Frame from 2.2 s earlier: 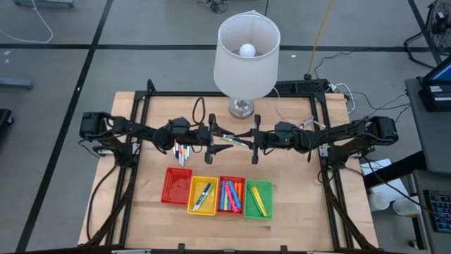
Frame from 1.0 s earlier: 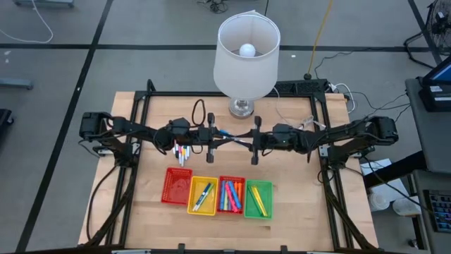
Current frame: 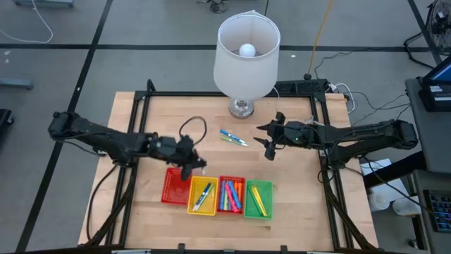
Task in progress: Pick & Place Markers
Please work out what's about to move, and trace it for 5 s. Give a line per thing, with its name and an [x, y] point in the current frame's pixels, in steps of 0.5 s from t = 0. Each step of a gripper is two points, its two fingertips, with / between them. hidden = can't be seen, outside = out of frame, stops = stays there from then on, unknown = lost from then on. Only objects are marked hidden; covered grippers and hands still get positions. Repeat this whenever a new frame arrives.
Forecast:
dark green marker: [200, 167] [200, 190] [204, 195] stops
robot's left gripper: [206, 163]/[207, 165] [201, 188]/[202, 189] [201, 198]/[202, 201] [202, 197]/[203, 202] [203, 148]/[203, 156] [205, 127]/[205, 137] [205, 118]/[205, 127] stops
robot's right gripper: [254, 136]/[257, 127] [254, 136]/[257, 127] [253, 135]/[257, 126] [253, 135]/[257, 126] [253, 135]/[256, 127] [241, 140]/[244, 132] [236, 144]/[238, 137] [235, 148]/[236, 141] [237, 151]/[238, 143] [241, 150]/[241, 148] [241, 146]/[241, 145]

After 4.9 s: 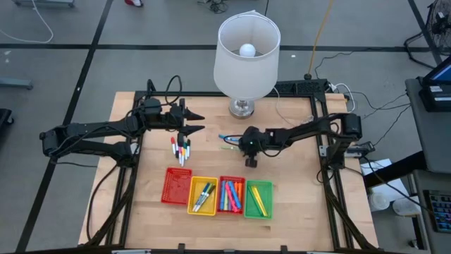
light green marker: [235, 149] [233, 132] [233, 133] [233, 138] [232, 140] [231, 141] [231, 141] [233, 143] [231, 143] [223, 145] [215, 148]
robot's left gripper: [205, 118]/[205, 126] [205, 120]/[205, 128] [210, 125]/[210, 133] [221, 133]/[220, 142] [226, 132]/[226, 142] [233, 140]/[232, 149] [234, 140]/[232, 150] [233, 137]/[232, 147] [233, 141]/[232, 148] [233, 142]/[233, 145] [231, 138]/[231, 141]
robot's right gripper: [241, 148]/[241, 147] [235, 134]/[235, 133] [233, 135]/[233, 135] [233, 137]/[233, 136] [233, 140]/[233, 139] [232, 141]/[232, 140] [232, 141]/[233, 140] [233, 143]/[233, 142] [233, 143]/[233, 142] [233, 143]/[233, 142] [237, 137]/[239, 130]

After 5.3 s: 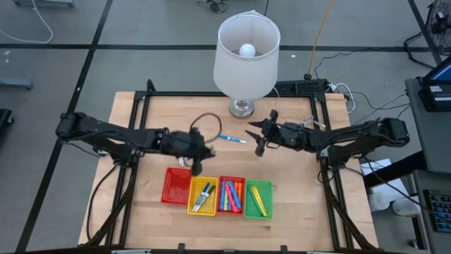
light green marker: [211, 149] [207, 181] [206, 195] [207, 196] stops
robot's left gripper: [216, 152]/[216, 154] [202, 193]/[202, 195] [203, 196]/[205, 202] [213, 181]/[212, 191] [212, 134]/[213, 143] [207, 114]/[209, 122] [209, 120]/[210, 128] [209, 121]/[210, 128] [209, 121]/[210, 129] [209, 124]/[211, 132] [210, 125]/[211, 133]
robot's right gripper: [245, 129]/[248, 123] [245, 130]/[248, 123] [244, 132]/[247, 125] [243, 133]/[246, 126] [233, 138]/[236, 132] [231, 143]/[233, 137] [233, 141]/[234, 136] [238, 142]/[239, 139] [238, 142]/[238, 141] [233, 141]/[233, 140] [237, 133]/[238, 132]

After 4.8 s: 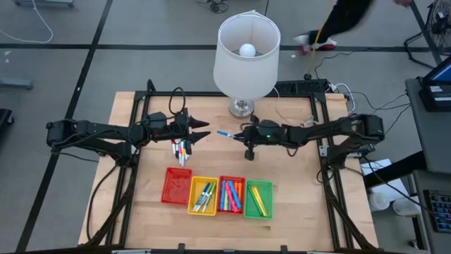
blue marker: [231, 135] [235, 136] [238, 136] [242, 137] [242, 137] [242, 138] [231, 134] [217, 155] [203, 187] [205, 191] [207, 196]
robot's left gripper: [209, 124]/[211, 132] [213, 131]/[214, 140] [222, 133]/[223, 142] [239, 133]/[239, 142] [239, 132]/[240, 142] [241, 132]/[241, 138] [241, 134]/[241, 136] [223, 146]/[223, 148] [207, 189]/[208, 191] [206, 190]/[208, 194] [190, 178]/[194, 184]
robot's right gripper: [233, 136]/[233, 136] [241, 133]/[241, 132] [240, 137]/[240, 137] [240, 137]/[240, 137] [240, 137]/[240, 136] [240, 137]/[240, 136] [240, 137]/[241, 134] [250, 132]/[254, 123] [254, 127]/[258, 119] stops

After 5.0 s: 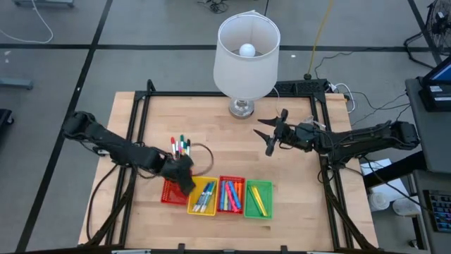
red-capped white marker: [173, 146] [173, 146] [173, 146] [172, 146] [171, 146] [169, 146] [166, 145] [174, 149] [174, 155] [174, 166] [175, 178]
robot's left gripper: [190, 178]/[194, 184] [168, 139]/[175, 141] [165, 139]/[173, 141] [166, 143]/[173, 144] [163, 146]/[170, 147] [165, 145]/[166, 146] [165, 143]/[167, 143] [178, 148]/[179, 149] [177, 155]/[178, 156] [177, 158]/[178, 159] [183, 179]/[184, 180]
robot's right gripper: [254, 128]/[258, 120] [260, 112]/[266, 103] [260, 113]/[265, 105] [260, 113]/[265, 105] [260, 113]/[265, 105] [260, 114]/[265, 106] [260, 114]/[265, 106] [277, 119]/[281, 112] [291, 127]/[295, 120] [284, 139]/[286, 132] [282, 142]/[284, 135]

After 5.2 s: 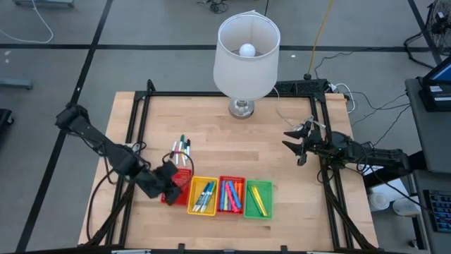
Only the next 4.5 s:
red-capped white marker: [175, 183] [183, 187] stops
robot's left gripper: [182, 190]/[183, 191] [175, 187]/[177, 189] [176, 185]/[179, 187] [167, 155]/[171, 157] [166, 146]/[170, 147] [169, 145]/[172, 147] [166, 144]/[175, 148] [164, 147]/[173, 151] [164, 150]/[170, 152] [167, 150]/[168, 151]

